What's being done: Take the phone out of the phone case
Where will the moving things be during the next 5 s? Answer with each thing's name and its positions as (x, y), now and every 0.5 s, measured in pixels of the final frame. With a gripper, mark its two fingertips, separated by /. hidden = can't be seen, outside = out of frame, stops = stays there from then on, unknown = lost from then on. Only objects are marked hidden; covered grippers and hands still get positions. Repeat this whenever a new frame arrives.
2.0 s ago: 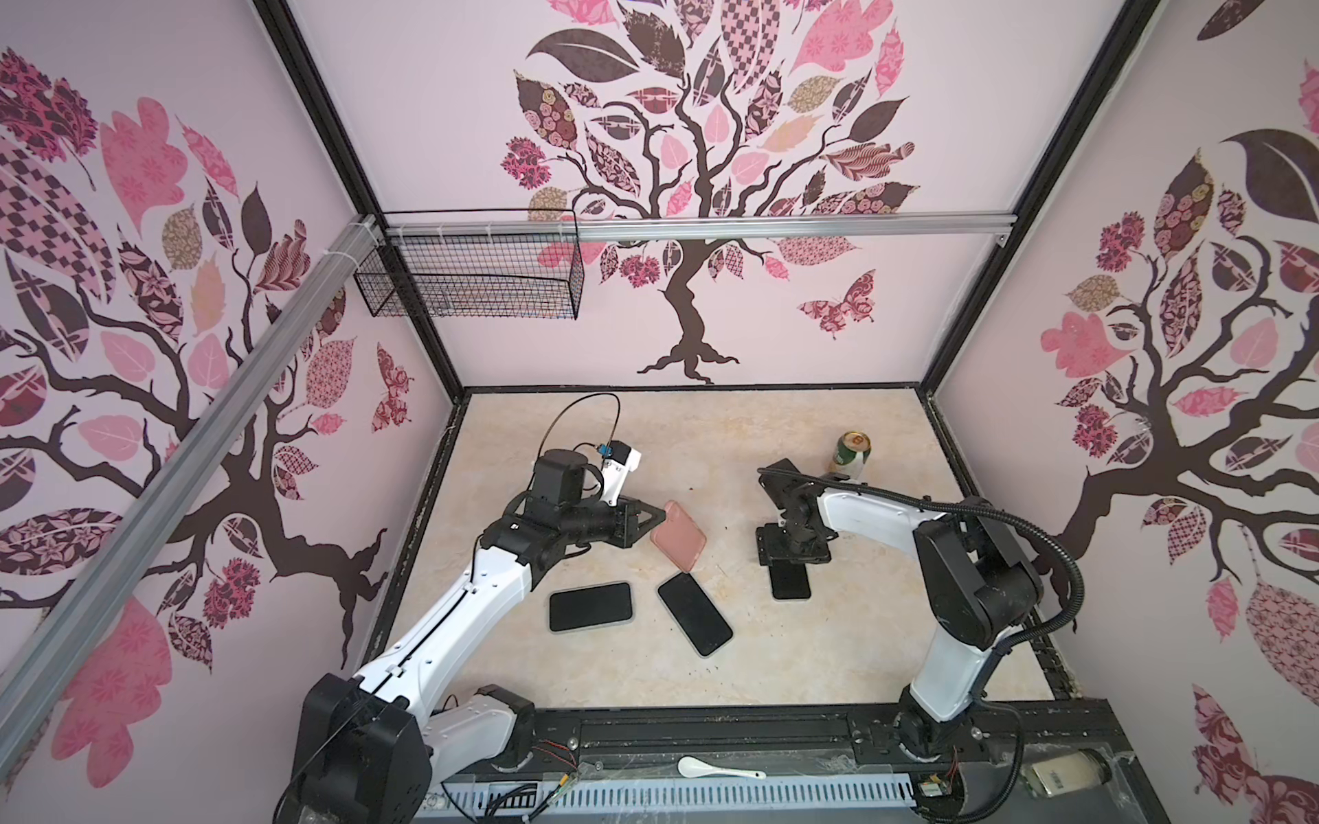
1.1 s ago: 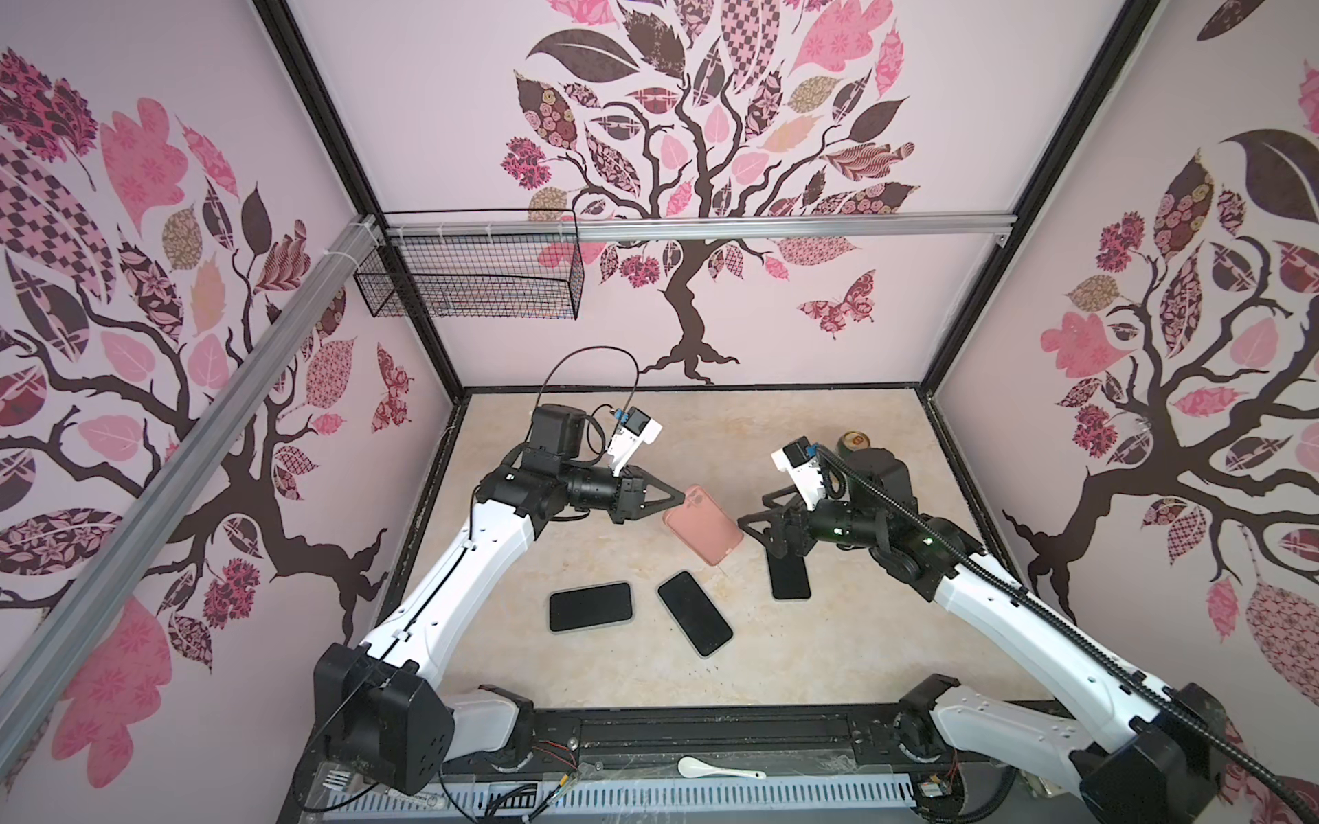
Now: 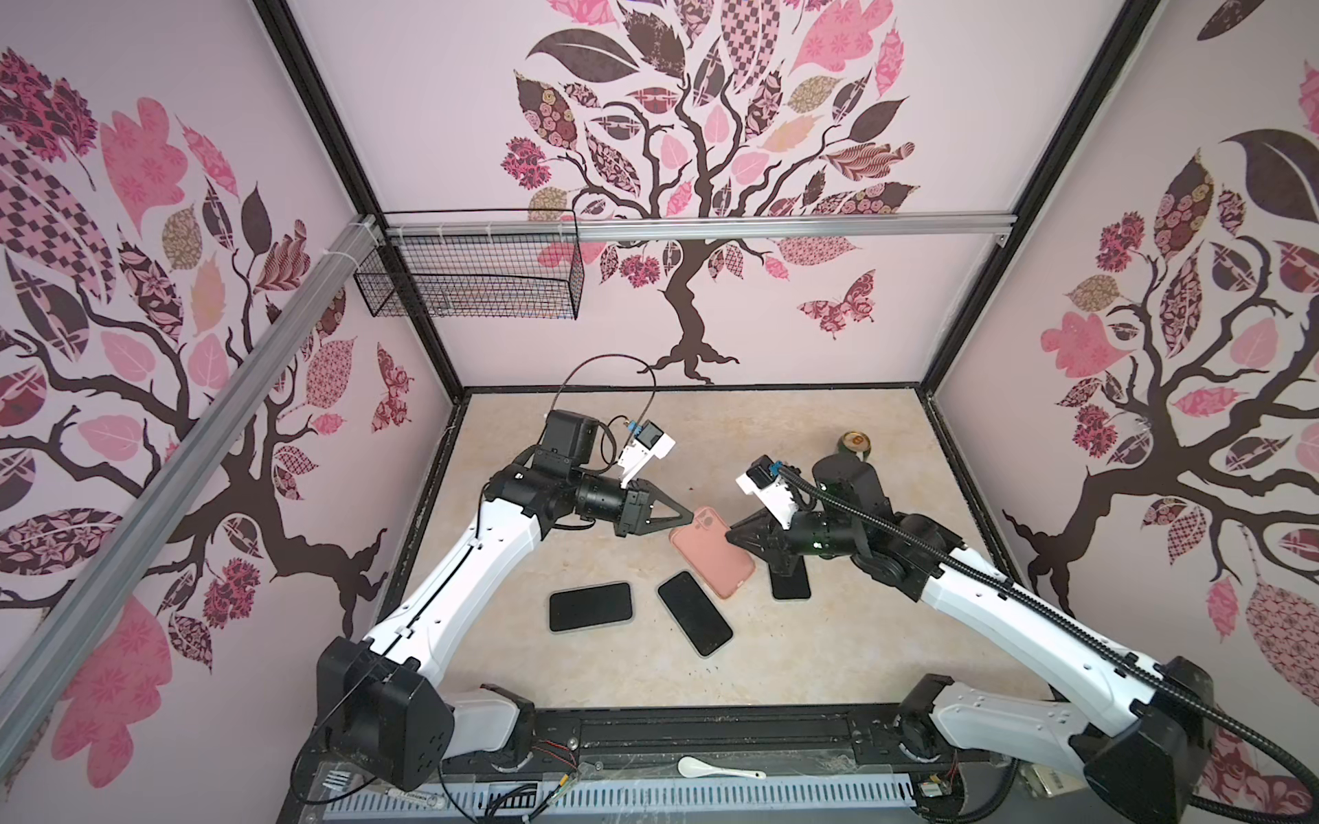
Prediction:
pink phone case: (713, 552) (723, 536) (757, 505) (764, 495) (770, 485) stops
robot's left gripper: (689, 517)/(689, 518) (668, 492)/(683, 504) (603, 503)/(650, 511) (587, 521)/(631, 510) (633, 521)/(682, 521) (630, 522)/(679, 521) (629, 522)/(678, 520) (626, 540)/(675, 540) (605, 592)/(650, 582) (572, 593)/(607, 565) (575, 593)/(606, 563)
robot's right gripper: (727, 537)/(729, 533) (743, 522)/(743, 521) (777, 491)/(778, 491) (791, 474)/(792, 474) (789, 477)/(790, 477) (789, 479)/(790, 479) (784, 482)/(795, 482) (763, 477)/(794, 477) (712, 563)/(750, 551) (671, 596)/(715, 574) (659, 603)/(701, 577)

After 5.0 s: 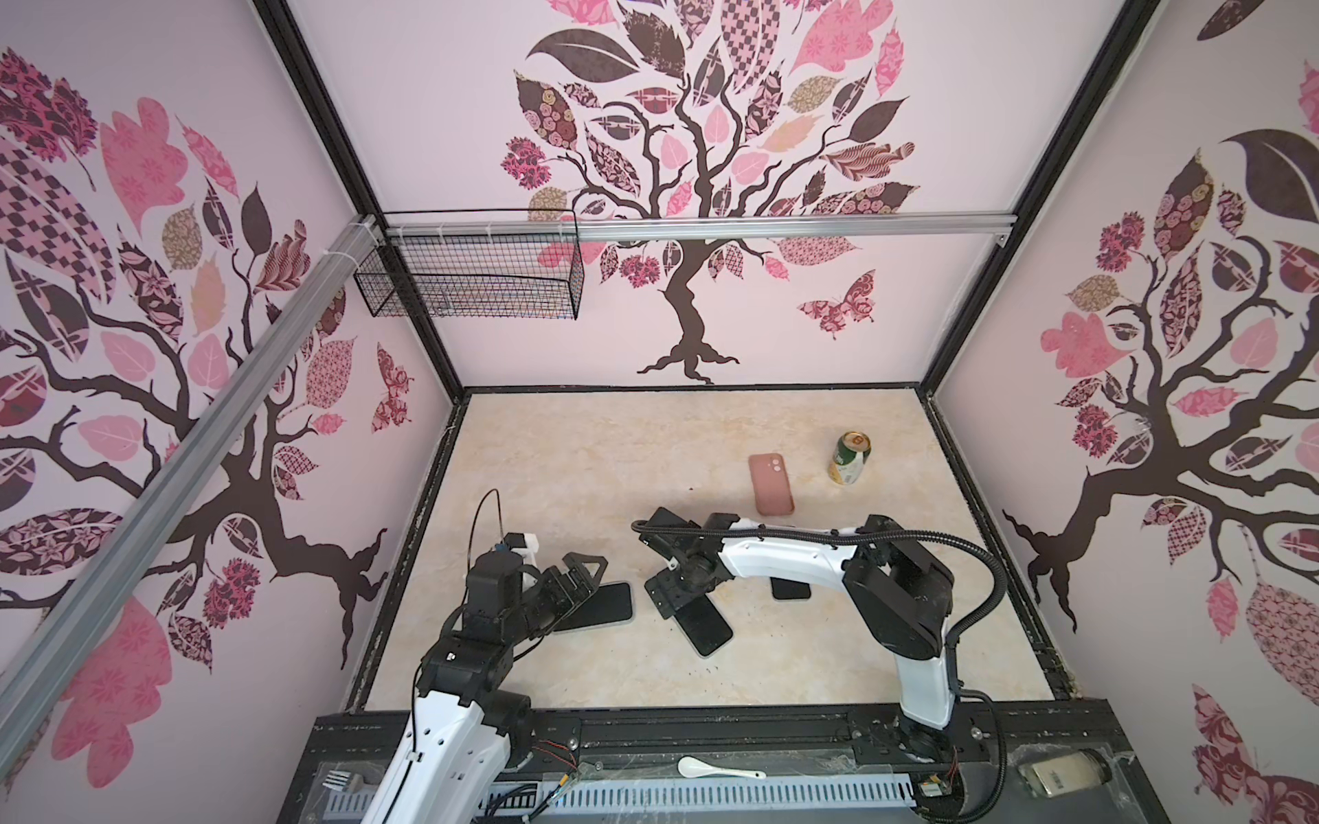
black phone with blue edges: (695, 614) (695, 614) (695, 614) (703, 606) (723, 564) (733, 542) (722, 545) (724, 549) (725, 550) (701, 528) (686, 520)
light blue phone case: (695, 614) (695, 614) (695, 614) (703, 606) (723, 564) (733, 542) (722, 545) (724, 549) (725, 550) (701, 528) (686, 520)
robot's left gripper: (575, 592)/(606, 563) (576, 592)/(607, 563) (571, 593)/(603, 563) (577, 590)/(612, 564) (628, 563)/(665, 558) (684, 563)/(717, 575) (706, 566)/(720, 573) (706, 567)/(713, 570) (704, 569)/(707, 570) (679, 540)/(683, 541) (673, 542)/(677, 544)
robot's right gripper: (659, 603)/(700, 577) (663, 607)/(698, 581) (665, 606)/(697, 582) (676, 599)/(710, 579) (726, 534)/(763, 537) (729, 505)/(758, 517) (721, 507)/(744, 526) (726, 510)/(748, 534) (727, 513)/(749, 539) (753, 481)/(788, 485) (752, 513)/(789, 487)

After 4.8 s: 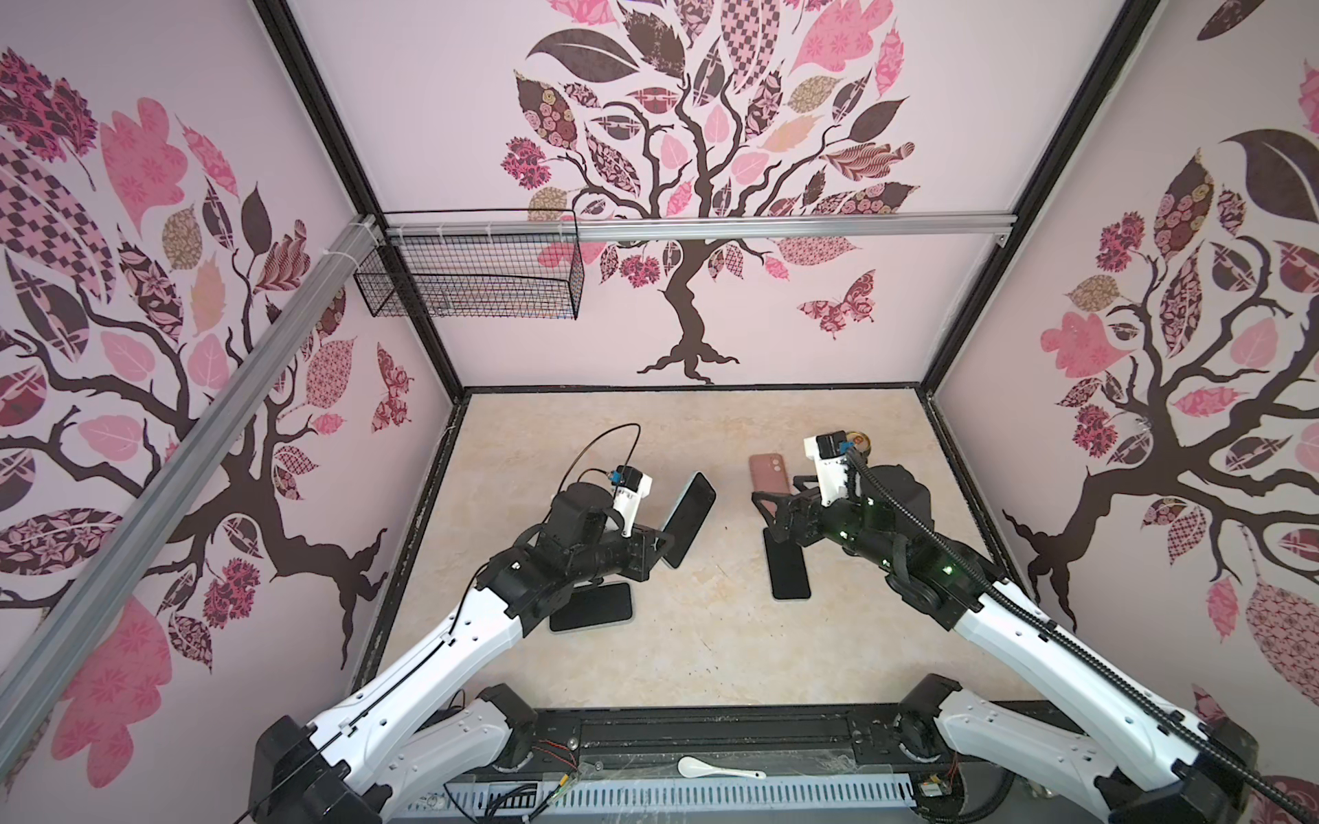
black phone with blue edges: (686, 519) (686, 523) (687, 528) (690, 544) (690, 550) (690, 554) (690, 556) (690, 558) (690, 566) stops
light blue phone case: (686, 519) (686, 523) (687, 528) (690, 542) (690, 550) (690, 552) (690, 555) (690, 558) stops
robot's left gripper: (668, 540)/(672, 541) (671, 546)/(674, 549) (654, 538)/(656, 542) (657, 543)/(657, 548) (656, 549)/(656, 553) (655, 550)/(656, 554) (656, 550)/(656, 555) (656, 551)/(656, 556) (658, 557)/(657, 562) stops
robot's right gripper: (753, 495)/(793, 481) (760, 543)/(787, 507) (745, 569)/(757, 527) (742, 579)/(742, 535) (738, 584)/(732, 550) (737, 577)/(733, 557) (736, 574)/(734, 564) stops

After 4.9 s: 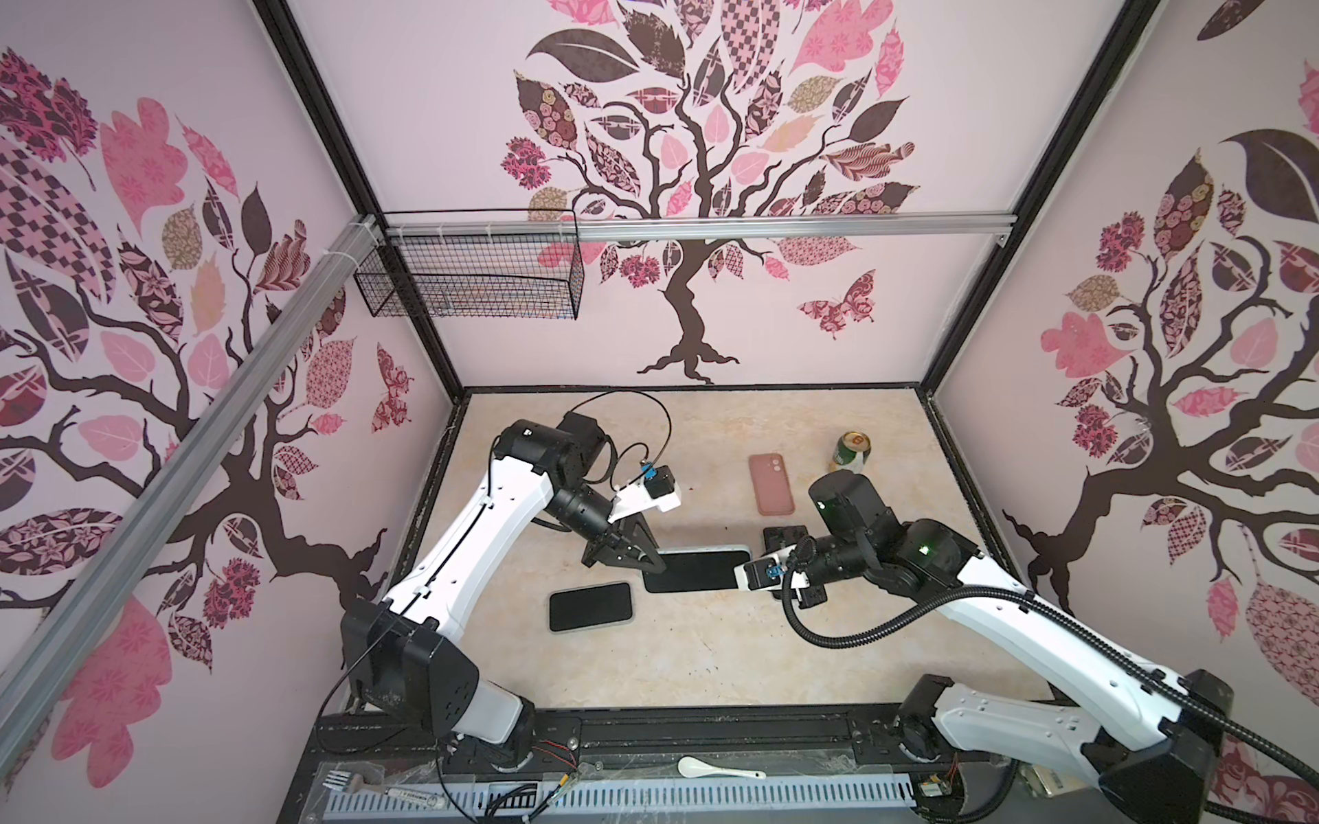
black phone with blue edges: (697, 571) (693, 555) (691, 539) (697, 524) (704, 517) (712, 524) (711, 518) (713, 521) (714, 520) stops
light blue phone case: (697, 569) (693, 553) (691, 537) (697, 522) (704, 514) (712, 522) (711, 516) stops
robot's left gripper: (663, 562)/(663, 567) (666, 566)/(666, 570) (650, 543)/(651, 549) (656, 526)/(658, 532) (669, 533)/(670, 539) (674, 536)/(675, 541) (673, 531)/(674, 537) (676, 536)/(676, 542) (676, 540)/(677, 545) (679, 546)/(679, 551) (682, 532)/(683, 538)
robot's right gripper: (742, 584)/(740, 574) (742, 570)/(740, 564) (753, 550)/(761, 519) (760, 539)/(773, 506) (760, 543)/(768, 506) (765, 541)/(774, 505) (762, 541)/(771, 506) (760, 545)/(768, 510) (757, 545)/(764, 511) (751, 548)/(755, 515) (747, 537)/(744, 501)

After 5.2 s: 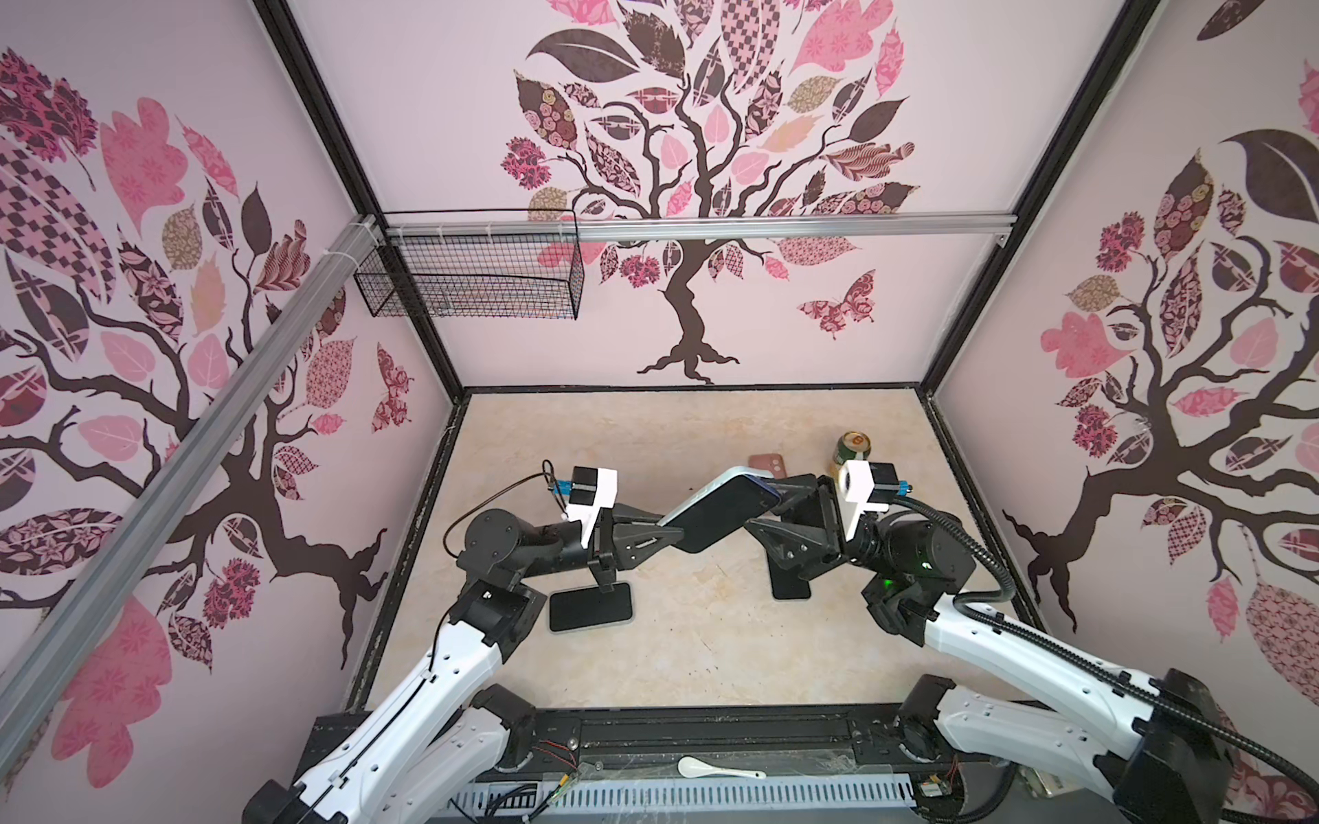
black phone with blue edges: (721, 511) (721, 507) (725, 516) (729, 527) (734, 538) (736, 550) (734, 559) stops
light blue phone case: (719, 509) (719, 505) (723, 514) (729, 525) (734, 536) (736, 545) (732, 553) stops
robot's left gripper: (681, 524)/(681, 530) (681, 519)/(681, 525) (680, 520)/(681, 526) (664, 487)/(682, 534) (677, 502)/(691, 546) (711, 518)/(725, 559) (723, 526)/(737, 559) (725, 530)/(737, 555) (724, 535)/(734, 558) (729, 549)/(730, 551) (727, 545)/(728, 547)
robot's right gripper: (746, 524)/(743, 489) (747, 507)/(746, 488) (745, 498)/(745, 489) (721, 528)/(722, 519) (729, 531)/(731, 523) (729, 554)/(729, 545) (727, 564)/(727, 555) stops

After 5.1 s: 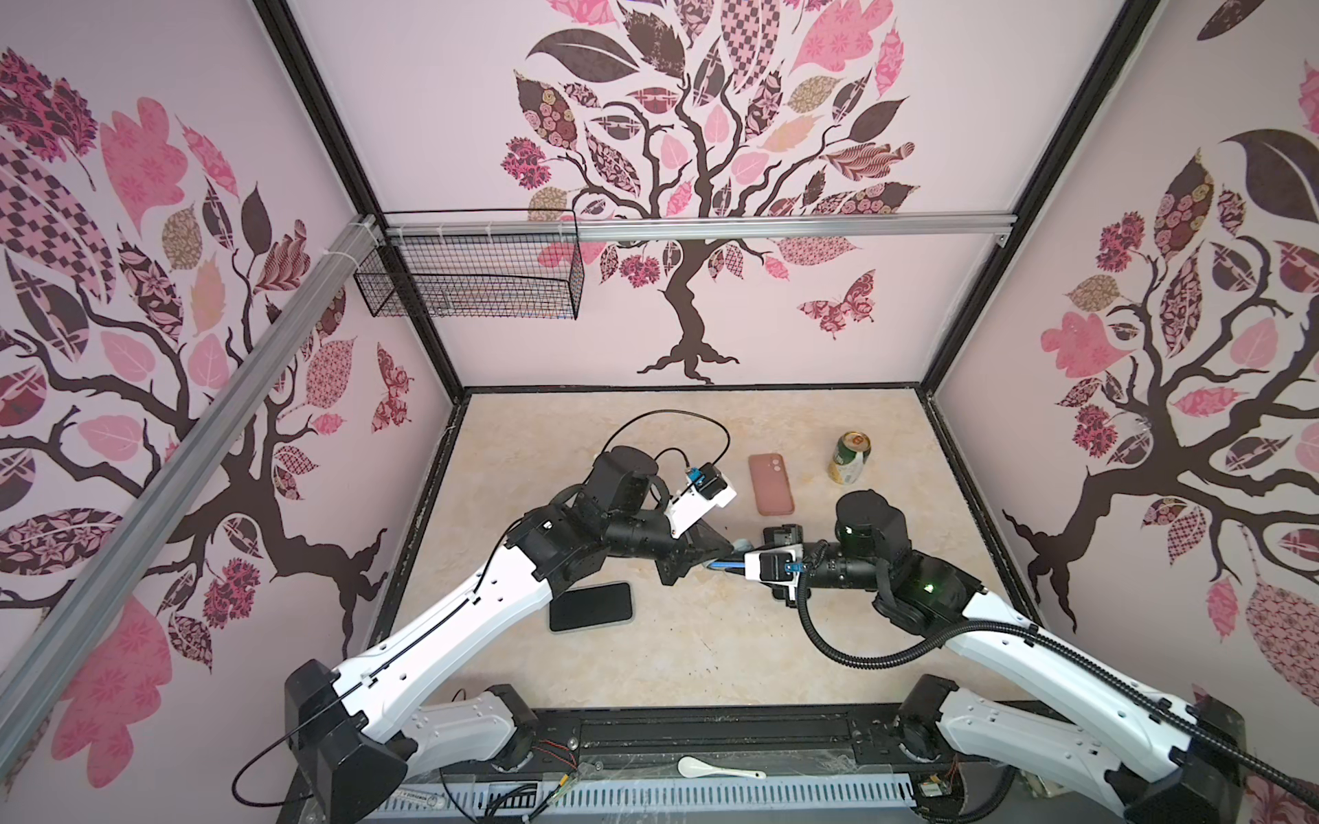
light blue phone case: (730, 554) (699, 521) (674, 515) (646, 516) (643, 526) (657, 541) (667, 554) (671, 564) (674, 575) (681, 576) (692, 566)
robot's left gripper: (726, 544)/(727, 546) (694, 506)/(695, 507) (670, 502)/(671, 504) (617, 505)/(618, 505) (627, 501)/(629, 502) (645, 518)/(646, 519) (654, 546)/(655, 547) (668, 576)/(669, 578) (675, 577)/(676, 578) (684, 556)/(685, 557) (695, 545)/(696, 546)
robot's right gripper: (726, 570)/(725, 562) (722, 586)/(721, 577) (723, 566)/(723, 558) (711, 530)/(715, 527) (746, 512)/(752, 510) (742, 510)/(748, 508) (734, 527)/(739, 526) stops

